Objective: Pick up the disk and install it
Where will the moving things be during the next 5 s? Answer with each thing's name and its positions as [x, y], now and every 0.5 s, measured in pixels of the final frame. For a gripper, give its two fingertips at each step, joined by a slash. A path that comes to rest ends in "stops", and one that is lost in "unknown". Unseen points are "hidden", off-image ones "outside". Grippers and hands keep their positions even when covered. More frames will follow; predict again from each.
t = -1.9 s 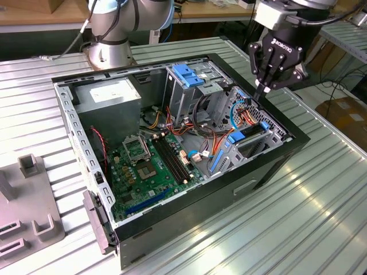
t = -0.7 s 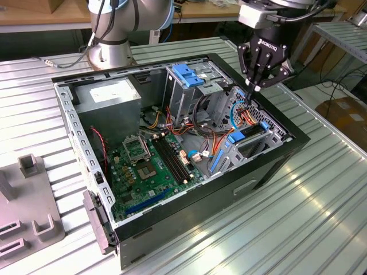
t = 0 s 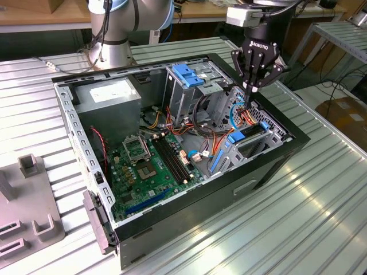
gripper: [250, 99]/[250, 99] [251, 100]/[251, 100] [250, 101]/[252, 102] [250, 101]/[252, 102] [251, 102]/[253, 103] [251, 102]/[253, 103] [249, 101]/[255, 104] [250, 101]/[254, 103] [251, 102]/[254, 103] [252, 103]/[254, 104] [252, 106]/[254, 107]

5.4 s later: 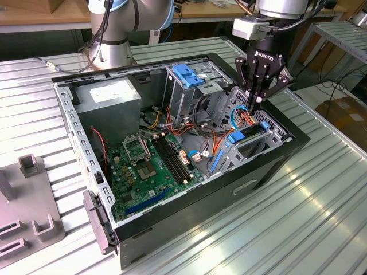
gripper: [252, 107]/[254, 108] [250, 108]/[252, 109] [247, 108]/[250, 109] [247, 109]/[249, 110] [252, 115]/[254, 116] [253, 119]/[255, 121] stops

